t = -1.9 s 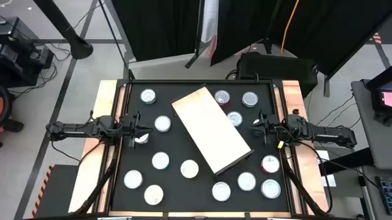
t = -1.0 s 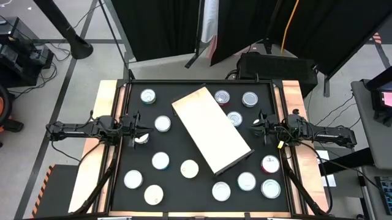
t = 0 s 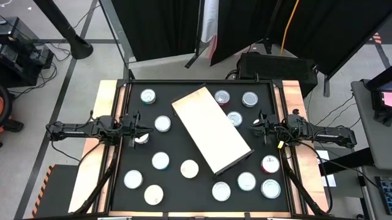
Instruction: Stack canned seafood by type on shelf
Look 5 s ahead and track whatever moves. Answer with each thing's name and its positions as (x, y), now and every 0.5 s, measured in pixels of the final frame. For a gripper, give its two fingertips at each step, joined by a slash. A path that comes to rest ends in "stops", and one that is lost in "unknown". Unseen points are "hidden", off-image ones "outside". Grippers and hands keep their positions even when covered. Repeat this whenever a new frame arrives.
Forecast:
left gripper: (153, 130)/(153, 128) (153, 130)/(153, 128) (153, 130)/(153, 128) (153, 130)/(153, 128) (153, 130)/(153, 128) (153, 130)/(153, 128) (153, 127)/(153, 125) (146, 114)/(145, 112) (142, 93)/(141, 91) (161, 84)/(160, 82) (189, 118)/(189, 116)
right gripper: (250, 126)/(250, 128) (250, 126)/(250, 128) (246, 126)/(246, 128) (246, 126)/(246, 128) (260, 106)/(260, 108) (258, 101)/(258, 103) (255, 102)/(255, 104) (256, 105)/(257, 109) (259, 102)/(260, 112) (256, 101)/(261, 117) (256, 111)/(262, 125)

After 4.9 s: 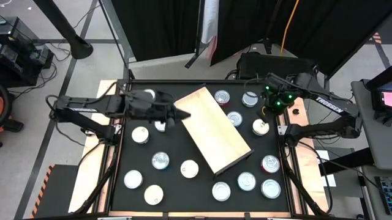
wooden shelf: (211, 130) (211, 130) (211, 130) (211, 130) (211, 130) (211, 130) (212, 129) (214, 129) (217, 130) (219, 131) (216, 134)
left gripper: (190, 116)/(190, 114) (186, 123)/(186, 122) (184, 125)/(184, 123) (183, 129)/(183, 127) (182, 133)/(182, 131) (181, 136)/(181, 135) (180, 137)/(180, 135) (181, 135)/(181, 133) (192, 123)/(192, 121) (204, 115)/(204, 113) (200, 99)/(200, 97)
right gripper: (256, 110)/(263, 123) (255, 114)/(258, 130) (250, 117)/(255, 133) (249, 118)/(253, 134) (248, 118)/(252, 135) (247, 120)/(250, 136) stops

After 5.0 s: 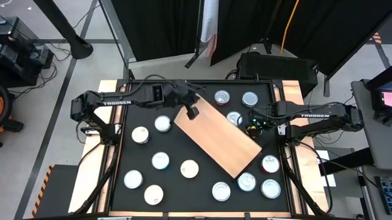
wooden shelf: (216, 134) (218, 128) (219, 123) (217, 123) (224, 121) (225, 121) (219, 126) (211, 126) (205, 126) stops
left gripper: (200, 99)/(200, 97) (200, 92)/(199, 89) (199, 86)/(198, 84) (198, 88)/(197, 86) (197, 89)/(196, 87) (197, 89)/(196, 87) (192, 92)/(191, 90) (188, 92)/(187, 90) (184, 91)/(183, 88) (173, 98)/(172, 91) (167, 111)/(168, 101)

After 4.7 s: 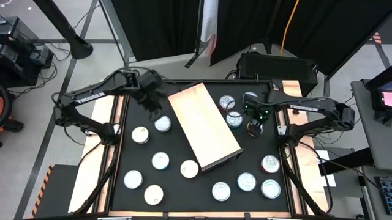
gold pull-tab can: (255, 129) (257, 129) (260, 128) (213, 94) (192, 91) (192, 98) stops
left gripper: (166, 103)/(166, 94) (168, 117)/(169, 107) (170, 131)/(173, 120) (168, 119)/(169, 107) (161, 112)/(163, 101) (162, 109)/(159, 98) (162, 113)/(159, 100) (156, 125)/(157, 111) (150, 137)/(155, 124) (141, 144)/(152, 131) (137, 145)/(150, 133)
right gripper: (248, 122)/(257, 136) (250, 122)/(260, 136) (252, 122)/(263, 136) (211, 87)/(218, 100) (193, 84)/(197, 96) (193, 90)/(198, 103) (195, 94)/(204, 104) (200, 104)/(211, 116) (200, 105)/(210, 115) (216, 108)/(225, 120) (221, 115)/(231, 128)

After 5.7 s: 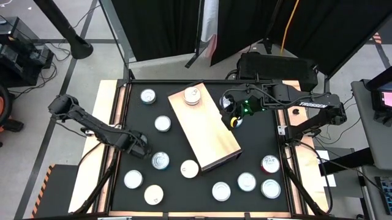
gold pull-tab can: (140, 140) (141, 147) hidden hidden hidden hidden hidden (188, 83) (190, 86) (193, 89) (193, 91)
left gripper: (135, 147)/(148, 136) (136, 154)/(149, 143) (136, 152)/(148, 140) (136, 150)/(148, 138) (139, 149)/(150, 136) (142, 148)/(151, 134) (160, 127)/(164, 112) (185, 99)/(182, 83) (193, 94)/(189, 78) (194, 97)/(190, 80) (185, 99)/(182, 78)
right gripper: (222, 117)/(231, 130) (221, 117)/(230, 130) (219, 117)/(230, 132) (217, 117)/(231, 135) (216, 121)/(231, 138) (216, 121)/(232, 139) (223, 108)/(237, 124) (232, 90)/(244, 105) (235, 87)/(247, 103) (236, 90)/(247, 107) (235, 93)/(247, 109)

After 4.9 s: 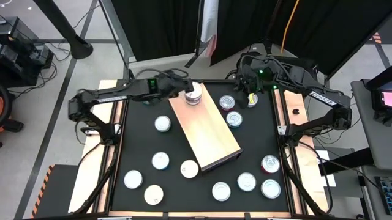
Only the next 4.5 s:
left gripper: (187, 99)/(184, 78) (173, 97)/(170, 77) (174, 138)/(179, 118) (177, 169)/(187, 152) (178, 188)/(190, 173) (176, 195)/(189, 180) (171, 197)/(185, 182) (169, 196)/(183, 182) (167, 195)/(181, 182) (172, 191)/(186, 176)
right gripper: (235, 92)/(246, 108) (241, 101)/(254, 117) (249, 110)/(254, 124) (249, 117)/(252, 131) (251, 133)/(255, 147) (250, 146)/(257, 160) (250, 156)/(258, 169) (249, 157)/(257, 171) stops

